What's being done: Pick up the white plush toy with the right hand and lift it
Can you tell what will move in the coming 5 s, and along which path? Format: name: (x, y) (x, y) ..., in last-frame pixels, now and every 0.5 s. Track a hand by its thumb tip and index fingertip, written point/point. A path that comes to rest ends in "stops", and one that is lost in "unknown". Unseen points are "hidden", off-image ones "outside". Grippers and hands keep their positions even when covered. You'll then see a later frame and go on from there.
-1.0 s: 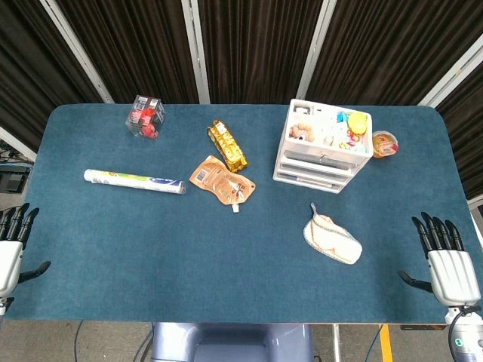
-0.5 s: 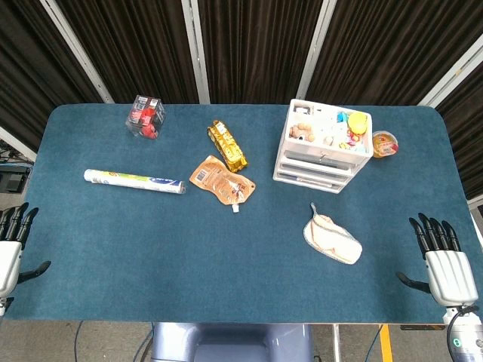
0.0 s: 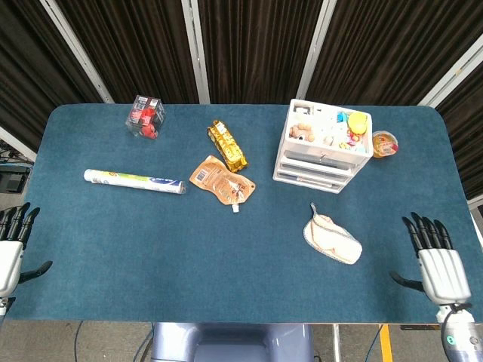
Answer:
white and pink plush cloth with loop: (332, 239) (332, 239) (332, 239) (332, 239) (325, 234) (320, 219) (325, 201) (331, 190) (331, 188) (334, 187) (335, 188)
right robot hand: (390, 272)/(402, 217) (348, 255)/(353, 206) (329, 253)/(335, 212) (324, 252)/(332, 219) (323, 246)/(328, 220) (323, 233)/(324, 207) (333, 219)/(332, 191) (338, 208)/(339, 181) (338, 206)/(339, 179) (341, 206)/(343, 179) (341, 207)/(343, 179)

